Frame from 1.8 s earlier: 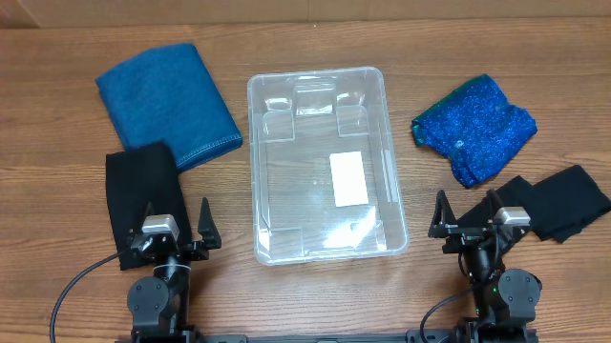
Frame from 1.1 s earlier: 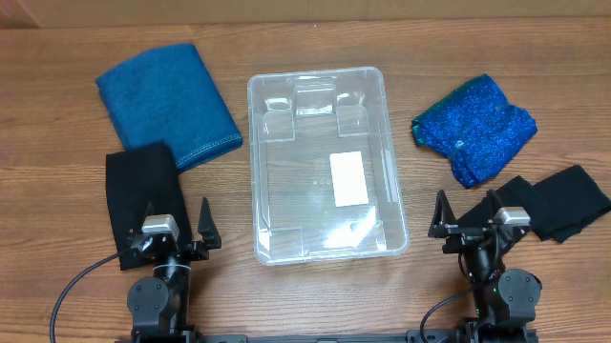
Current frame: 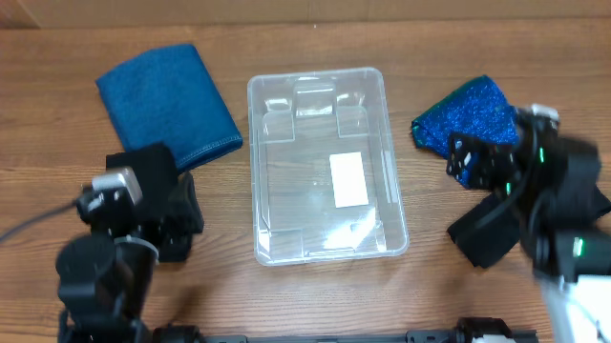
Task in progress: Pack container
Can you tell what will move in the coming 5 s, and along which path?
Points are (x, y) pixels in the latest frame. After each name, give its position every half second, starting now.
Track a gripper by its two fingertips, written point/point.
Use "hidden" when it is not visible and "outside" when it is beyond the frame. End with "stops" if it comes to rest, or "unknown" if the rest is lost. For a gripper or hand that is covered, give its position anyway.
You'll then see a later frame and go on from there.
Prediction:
blue sequined cloth: (475, 129) (469, 128) (464, 127) (459, 125) (449, 77) (347, 125) (321, 147) (320, 153) stops
small black folded cloth: (496, 221) (496, 221) (496, 221) (496, 221) (496, 221) (496, 221) (496, 221) (496, 221) (496, 221) (496, 221) (434, 191)
robot's left gripper: (129, 183)/(187, 175) (131, 173)/(190, 163) stops
robot's right gripper: (451, 132)/(500, 141) (512, 117)/(548, 143) (494, 137)/(519, 165) (484, 139)/(484, 139) (487, 66)/(488, 67) (334, 136)/(335, 135) (323, 130)/(324, 129) (330, 118)/(371, 96) (553, 159)/(585, 203) (501, 206)/(521, 244) (491, 180)/(492, 181)

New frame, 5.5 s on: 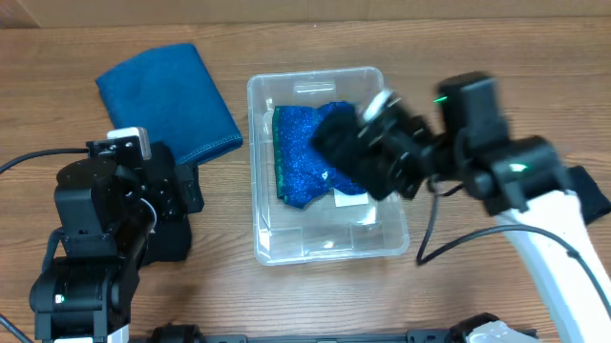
small black folded cloth: (355, 152) (333, 211) stops
small black folded cloth: (560, 202) (560, 202) (560, 202) (560, 202) (553, 195) (479, 147) (383, 142) (334, 217) stops
robot's right gripper: (358, 168)/(359, 166) (335, 222)/(337, 201) (505, 78)/(566, 95) (577, 200)/(588, 244) (551, 207)/(553, 220) (534, 135)/(534, 138) (352, 179)/(354, 175) (345, 220)/(345, 216) (342, 151)/(375, 105) (343, 233)/(343, 233) (321, 208)/(321, 208)

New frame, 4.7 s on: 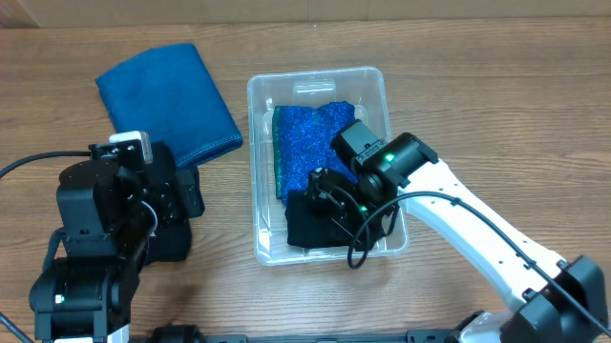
long black folded cloth: (147, 206) (147, 206) (147, 206) (147, 206) (147, 206) (155, 205) (173, 167) (308, 109) (328, 127) (328, 129) (330, 137)
robot's left gripper: (137, 179)/(194, 169) (137, 179)/(194, 169) (138, 181)/(195, 170) (99, 209)/(151, 180) (105, 223)/(129, 191) (148, 208)/(154, 199) (166, 163)/(167, 162) (304, 96)/(306, 94) (288, 130)/(309, 111) (316, 97)/(316, 97) (308, 128)/(309, 129)
robot's right gripper: (337, 237)/(337, 237) (323, 206)/(323, 205) (327, 205)/(337, 194) (483, 106)/(535, 125) (478, 110)/(528, 130) stops

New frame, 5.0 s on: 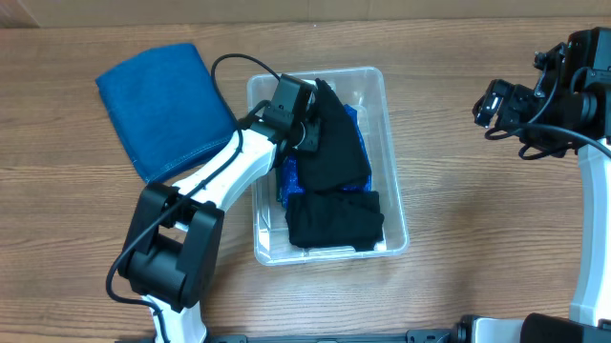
long black folded cloth: (330, 137) (327, 141) (324, 145) (322, 148) (322, 148) (323, 147) (327, 147) hidden hidden (327, 147) (327, 147)
folded blue jeans: (168, 111) (168, 111) (168, 111) (168, 111) (175, 108) (175, 95) (190, 98) (341, 163) (344, 152) (324, 173) (320, 177)
robot's left gripper: (308, 127)/(310, 127) (316, 85)/(319, 86) (325, 117)/(325, 117) (81, 125)/(125, 92) (119, 154)/(138, 129) (174, 125)/(178, 121) (208, 59)/(215, 60) (333, 130)/(339, 131) (344, 122)/(349, 122) (255, 132)/(282, 133) (307, 142)/(307, 142)

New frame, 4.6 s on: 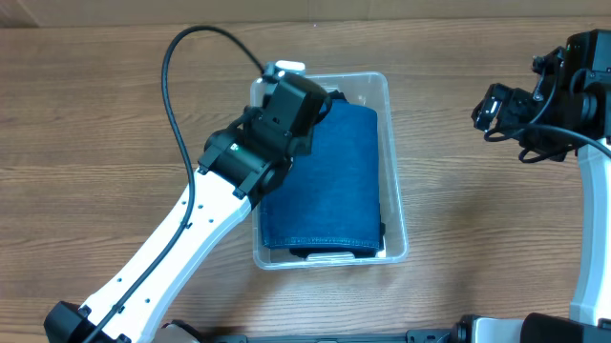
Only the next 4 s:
robot's left gripper: (284, 110)/(286, 110) (301, 141)/(309, 143) (117, 115)/(172, 96) (120, 259)/(178, 242) (123, 266)/(180, 248) (123, 266)/(180, 248) (123, 266)/(180, 248) (136, 200)/(187, 191) (149, 206)/(197, 198)
robot's right gripper: (475, 116)/(525, 135) (475, 116)/(524, 135) (436, 78)/(487, 83) (447, 224)/(499, 225) (448, 211)/(504, 204) (426, 200)/(476, 188) stops

